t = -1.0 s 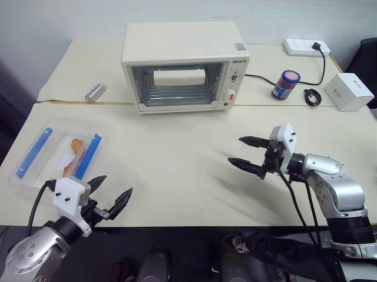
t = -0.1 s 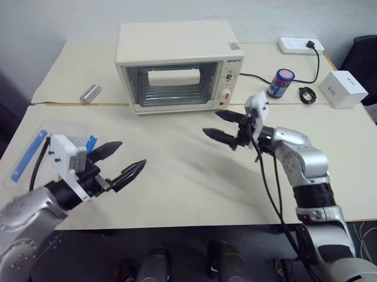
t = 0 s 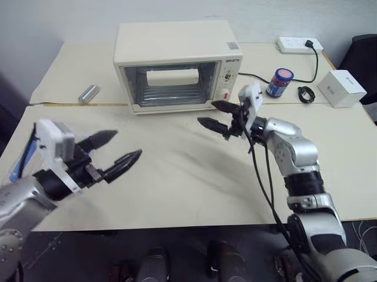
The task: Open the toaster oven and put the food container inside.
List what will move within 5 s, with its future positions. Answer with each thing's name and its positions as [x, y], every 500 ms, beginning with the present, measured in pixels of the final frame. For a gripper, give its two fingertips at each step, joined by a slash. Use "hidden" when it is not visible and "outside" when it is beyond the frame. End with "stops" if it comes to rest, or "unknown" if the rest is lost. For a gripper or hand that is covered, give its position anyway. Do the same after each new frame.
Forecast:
toaster oven glass door: [171, 85] [169, 94] [167, 102] [165, 111] [171, 126] [172, 130] [174, 131] [176, 131] [176, 131] [176, 131] [181, 130]
clear food container with blue clips: [50, 158] [48, 160] [46, 161] [44, 163] [44, 163] [44, 163] [47, 161] [51, 158] [51, 158] [56, 143] [116, 115]
left gripper: [118, 131]/[142, 150] [120, 117]/[136, 131] [122, 104]/[131, 112] [128, 95]/[130, 98] [143, 128]/[144, 130] [130, 127]/[132, 129] [64, 149]/[67, 152] [28, 184]/[33, 186] [35, 180]/[40, 183] [26, 160]/[30, 164] [78, 122]/[80, 125]
right gripper: [211, 103]/[197, 119] [203, 106]/[190, 124] [196, 109]/[182, 129] [190, 113]/[176, 135] [223, 130]/[211, 152] [220, 106]/[212, 133] [207, 105]/[208, 136] [201, 109]/[207, 141] [203, 109]/[207, 144] [219, 118]/[223, 147] [232, 117]/[230, 145]

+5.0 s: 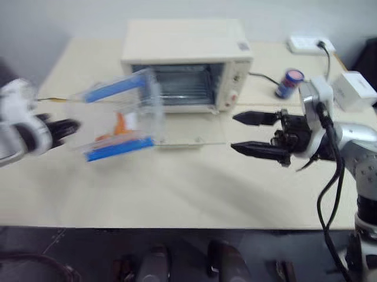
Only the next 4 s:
toaster oven glass door: [181, 130] [181, 130] [181, 130] [181, 130] [180, 131] [175, 131] stops
clear food container with blue clips: [116, 115] [190, 120] [181, 121] [177, 120] [176, 114] [172, 97] [169, 85] stops
left gripper: [78, 122]/[80, 125] [158, 114]/[159, 118] [149, 103]/[150, 106] [136, 110]/[137, 113] [135, 133]/[136, 135] [147, 110]/[148, 112] [147, 94]/[150, 98] [124, 98]/[132, 112] [114, 98]/[128, 127]
right gripper: [232, 117]/[230, 145] [238, 121]/[231, 149] [239, 124]/[232, 152] [222, 147]/[218, 164] [200, 155]/[200, 156] [193, 118]/[194, 120] [195, 104]/[195, 106] [208, 142]/[209, 144] [207, 148]/[207, 150]

